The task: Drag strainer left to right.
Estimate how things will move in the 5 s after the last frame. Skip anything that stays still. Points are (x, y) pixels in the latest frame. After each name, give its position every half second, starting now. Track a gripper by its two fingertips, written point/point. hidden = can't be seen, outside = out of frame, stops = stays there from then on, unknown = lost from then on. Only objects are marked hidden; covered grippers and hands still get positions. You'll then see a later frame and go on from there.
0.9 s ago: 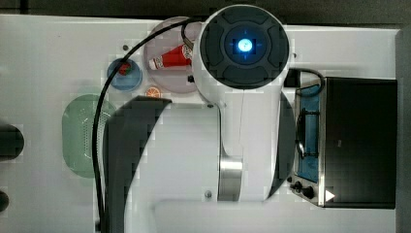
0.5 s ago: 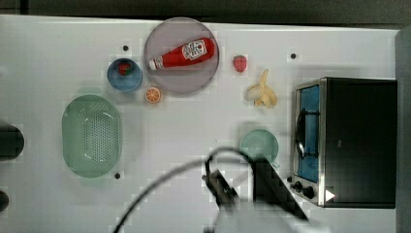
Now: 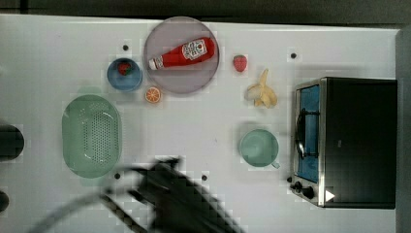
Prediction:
green oval strainer: (92, 136) (92, 136) (92, 136) (93, 137) (94, 137) (100, 137) (119, 138) (152, 139) (182, 139) (204, 139) (223, 139)
gripper: (212, 215)/(173, 172) (109, 169)/(79, 146) (88, 158)/(69, 130) (101, 148)/(97, 120) (114, 159)/(113, 133) (123, 151)/(122, 126) (136, 151)/(136, 124) (171, 150)/(173, 124) (195, 155)/(198, 129) (217, 154)/(220, 128) (238, 153)/(241, 127)

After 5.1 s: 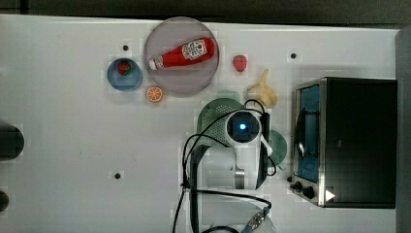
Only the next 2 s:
gripper: (241, 153)/(244, 127) (237, 155)/(230, 129) (241, 145)/(226, 111) (245, 161)/(213, 124) (251, 166)/(217, 129)

